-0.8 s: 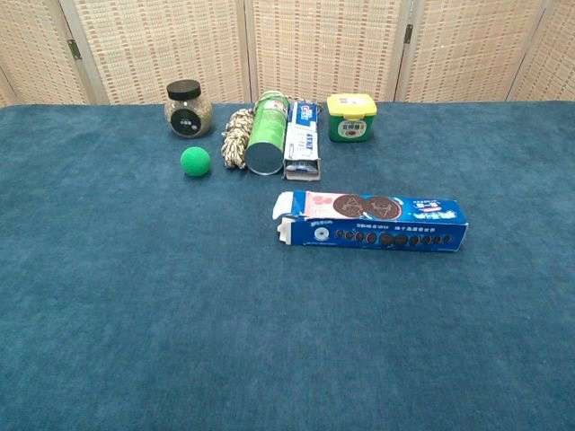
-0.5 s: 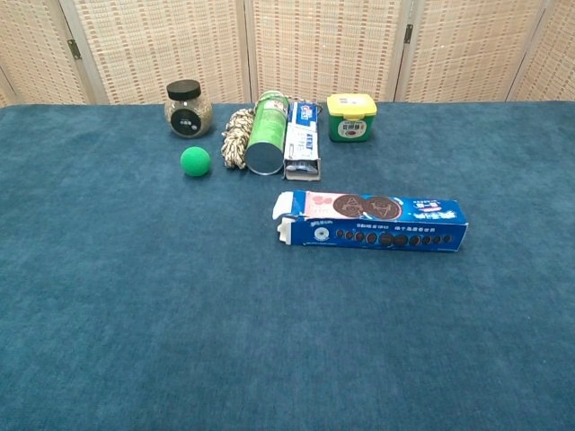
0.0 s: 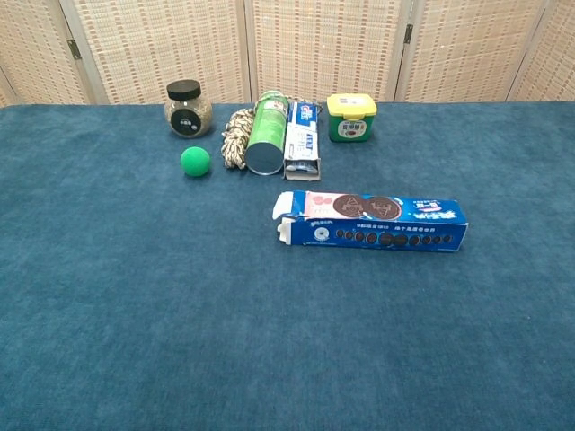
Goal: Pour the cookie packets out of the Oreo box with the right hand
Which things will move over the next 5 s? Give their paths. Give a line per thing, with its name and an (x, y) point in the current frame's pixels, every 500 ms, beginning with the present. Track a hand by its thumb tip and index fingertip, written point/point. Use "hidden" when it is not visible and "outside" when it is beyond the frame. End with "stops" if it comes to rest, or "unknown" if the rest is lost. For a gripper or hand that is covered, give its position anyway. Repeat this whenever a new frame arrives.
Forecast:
blue Oreo box: (373, 222) (373, 222) (373, 222) (373, 222) (376, 215) (404, 187) (471, 140) (513, 92) (469, 106) (405, 183) (372, 231)
right robot hand: outside outside (484, 239)/(455, 187) (459, 242)/(441, 198) (452, 230)/(442, 195) (480, 185)/(465, 149) (544, 114)/(524, 77) outside (539, 107)/(516, 65) (497, 179)/(481, 140) (478, 231)/(459, 160)

